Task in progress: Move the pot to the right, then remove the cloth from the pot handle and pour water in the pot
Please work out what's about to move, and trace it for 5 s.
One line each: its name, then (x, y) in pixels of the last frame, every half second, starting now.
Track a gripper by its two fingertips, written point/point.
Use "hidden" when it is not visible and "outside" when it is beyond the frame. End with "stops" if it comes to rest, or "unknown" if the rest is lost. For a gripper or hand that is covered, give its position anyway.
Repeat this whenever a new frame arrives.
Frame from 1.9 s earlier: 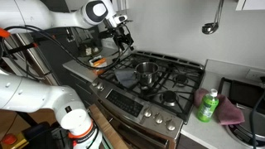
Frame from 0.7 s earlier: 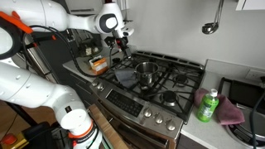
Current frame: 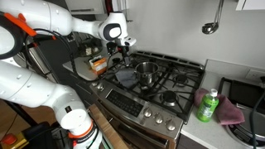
steel saucepan: (147, 73) (147, 73) (147, 73) (147, 73) (147, 73) (148, 74) (154, 78) (158, 81) (161, 82) (165, 85) (167, 86)
grey cloth: (126, 77) (126, 77) (126, 77) (126, 77) (127, 77) (127, 78) (131, 79) (134, 81) (137, 82) (139, 83) (141, 84)
gripper: (128, 68)/(126, 62) (127, 74)/(125, 67) (129, 74)/(127, 69) (130, 74)/(129, 68) (131, 74)/(130, 71) (131, 74)/(131, 72) (136, 77)/(136, 74) (141, 80)/(142, 77) (143, 80)/(143, 77) (144, 81)/(145, 77) (148, 83)/(149, 80)

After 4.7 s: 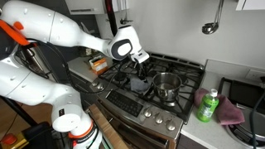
gripper: (146, 82)/(147, 79) (148, 83)/(149, 80) (147, 83)/(148, 74) (142, 79)/(142, 72) (132, 71)/(128, 67) (131, 71)/(124, 71) (138, 71)/(129, 75) (144, 68)/(135, 74) (144, 71)/(134, 76) (144, 74)/(137, 78) (141, 76)/(140, 77)

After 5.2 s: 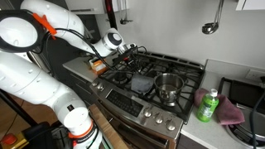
grey cloth: (142, 83) (141, 75) (141, 66) (133, 53) (125, 59) (126, 65) (127, 70) stops
gripper: (141, 75)/(141, 75) (143, 65)/(142, 65) (143, 54)/(143, 55) (134, 44)/(133, 44) (126, 50)/(126, 50) (131, 44)/(126, 47) (140, 35)/(131, 39) (144, 35)/(135, 39) (150, 37)/(142, 41) (179, 55)/(169, 55) (191, 75)/(183, 70)

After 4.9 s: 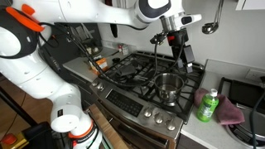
gripper: (190, 72)/(182, 68) (195, 86)/(189, 77) (196, 86)/(190, 78) (203, 94)/(200, 81) (211, 99)/(210, 85) (212, 100)/(212, 87) (214, 104)/(214, 90) (213, 106)/(213, 93) (211, 109)/(210, 96) (210, 112)/(210, 99) (208, 111)/(208, 102)

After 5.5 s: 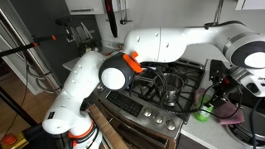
green plastic bottle: (206, 106) (208, 98) (210, 90) (205, 87) (201, 81) (199, 72) (195, 71) (197, 68) (200, 64) (202, 60) (205, 55)
gripper: (206, 107)/(207, 98) (215, 91)/(216, 83) (211, 84)/(209, 78) (200, 81)/(196, 77) (201, 78)/(197, 75) (196, 68)/(192, 66) (191, 68)/(187, 66) (192, 65)/(188, 64) (193, 62)/(191, 62) (194, 60)/(193, 59) (195, 54)/(195, 53)

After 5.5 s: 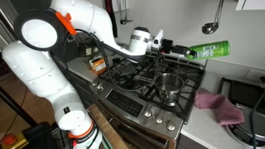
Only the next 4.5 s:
green plastic bottle: (207, 50) (207, 48) (207, 47) (206, 48) (205, 51) (202, 62) (201, 74) (200, 81) (200, 86) (200, 93)
gripper: (195, 53)/(195, 51) (195, 50)/(195, 49) (194, 50)/(195, 49) (194, 50)/(194, 50) (193, 53)/(193, 52) (191, 62)/(192, 60) (187, 75)/(189, 70) (188, 77)/(191, 73) (186, 82)/(190, 77) (189, 92)/(195, 84)

